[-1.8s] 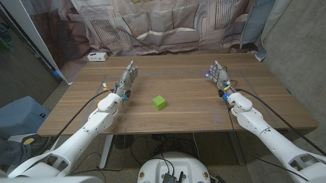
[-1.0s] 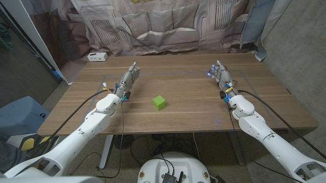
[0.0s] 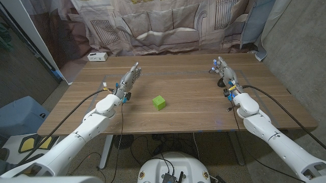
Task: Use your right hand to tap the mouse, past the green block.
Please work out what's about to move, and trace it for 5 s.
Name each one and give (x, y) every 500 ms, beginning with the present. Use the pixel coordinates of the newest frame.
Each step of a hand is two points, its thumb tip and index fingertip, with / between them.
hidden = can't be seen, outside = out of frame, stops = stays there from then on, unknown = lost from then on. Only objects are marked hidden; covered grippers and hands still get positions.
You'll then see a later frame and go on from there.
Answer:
right robot hand: (219, 57)/(214, 61) (221, 56)/(218, 59) (225, 56)/(222, 58) (227, 57)/(226, 59) (230, 58)/(230, 60) (231, 59)/(234, 60) (230, 61)/(234, 60) (228, 63)/(234, 60) (227, 64)/(234, 59) (224, 66)/(233, 59) (222, 67)/(232, 61)

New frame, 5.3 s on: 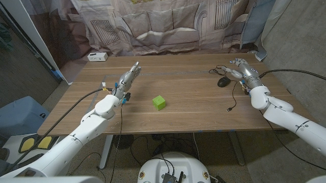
right robot hand: (222, 68)/(230, 62) (220, 69)/(228, 65) (219, 70)/(228, 66) (219, 71)/(227, 67) (221, 72)/(226, 69) (222, 73)/(227, 71) (222, 74)/(227, 72) (222, 76)/(227, 74) (221, 76)/(226, 75) stops

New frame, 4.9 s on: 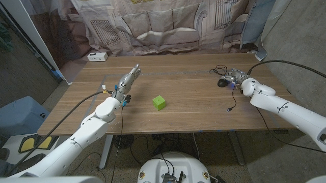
right robot hand: (221, 77)/(226, 77) (221, 78)/(226, 77) (221, 79)/(226, 78) (221, 79)/(226, 78) (220, 79)/(226, 78) (220, 79)/(226, 78) (220, 79)/(226, 78) (221, 79)/(226, 77) (221, 78)/(226, 74) (221, 77)/(227, 70) (220, 75)/(229, 66)

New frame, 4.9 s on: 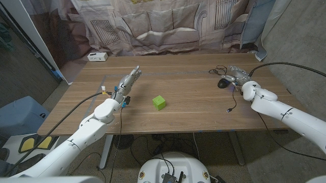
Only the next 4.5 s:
right robot hand: (221, 76)/(229, 67) (218, 72)/(228, 64) (217, 69)/(228, 61) (217, 66)/(229, 60) (220, 63)/(229, 58) (221, 61)/(227, 58) (222, 59)/(224, 59) (219, 59)/(218, 60) (216, 59)/(211, 62) (213, 60)/(207, 63)

